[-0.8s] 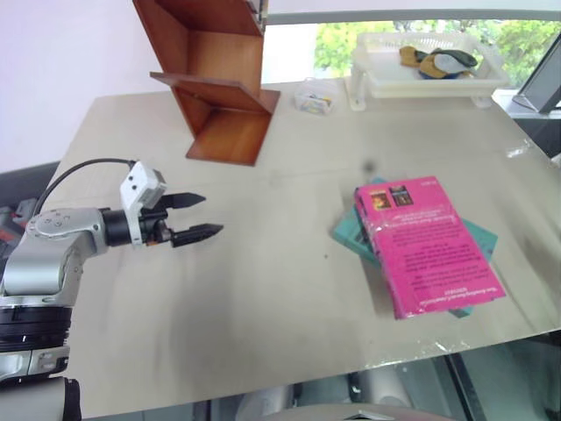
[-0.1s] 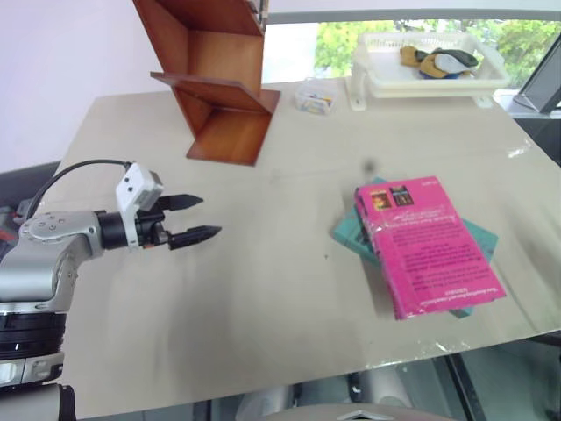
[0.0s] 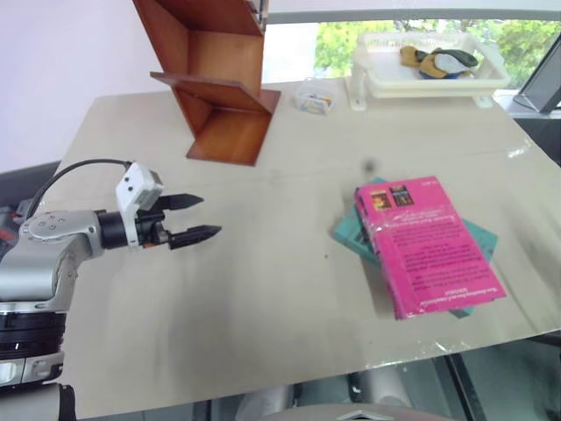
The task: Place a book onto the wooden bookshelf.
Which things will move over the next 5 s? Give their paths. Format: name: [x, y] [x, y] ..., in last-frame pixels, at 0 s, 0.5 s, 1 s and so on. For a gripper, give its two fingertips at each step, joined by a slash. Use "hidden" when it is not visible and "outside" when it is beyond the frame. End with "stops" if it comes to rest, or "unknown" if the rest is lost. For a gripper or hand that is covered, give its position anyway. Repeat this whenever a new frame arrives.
pink book: [423, 243] [423, 243] [412, 239] [377, 224] [355, 214] [356, 214] [341, 219] [325, 222] [320, 223] [315, 224] [321, 224]
teal book: [415, 242] [415, 242] [405, 237] [375, 222] [356, 213] [357, 213] [352, 213] [349, 212] [352, 212] [354, 212] [360, 213]
left gripper: [203, 199]/[222, 228] [206, 192]/[216, 225] [207, 188]/[208, 229] [207, 187]/[204, 232] [204, 188]/[202, 234] [200, 186]/[199, 231] [195, 185]/[197, 230] [203, 194]/[207, 233] [219, 208]/[226, 235] [235, 222]/[245, 238] [266, 226]/[273, 231]
right gripper: outside [522, 282]/[554, 262] [487, 293]/[503, 262] [428, 285]/[438, 250] [427, 264]/[446, 235] [417, 212]/[442, 193] [378, 185]/[402, 169] [380, 185]/[404, 167] [407, 183]/[434, 162] [435, 182]/[464, 156] [435, 209]/[457, 173]

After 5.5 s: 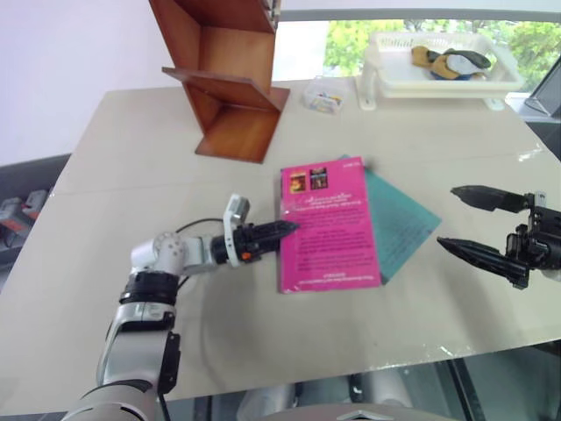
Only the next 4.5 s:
pink book: [326, 224] [332, 200] [369, 100] [338, 42] [282, 55] [230, 58] [221, 63] [219, 66] stops
left gripper: [293, 230]/[299, 225] [295, 215]/[299, 210] [326, 121]/[325, 128] [304, 44]/[299, 58] [259, 44]/[255, 59] [213, 48]/[210, 67] [208, 50]/[205, 70] [196, 40]/[192, 74] [187, 27]/[190, 74] [212, 118]/[221, 162]
right gripper: [437, 239]/[451, 190] [441, 236]/[456, 190] [474, 206]/[490, 167] [518, 180]/[527, 144] [535, 174]/[540, 138] [530, 175]/[536, 139] [529, 173]/[536, 138] [530, 172]/[538, 137] [537, 161]/[545, 124] [532, 181]/[541, 146]

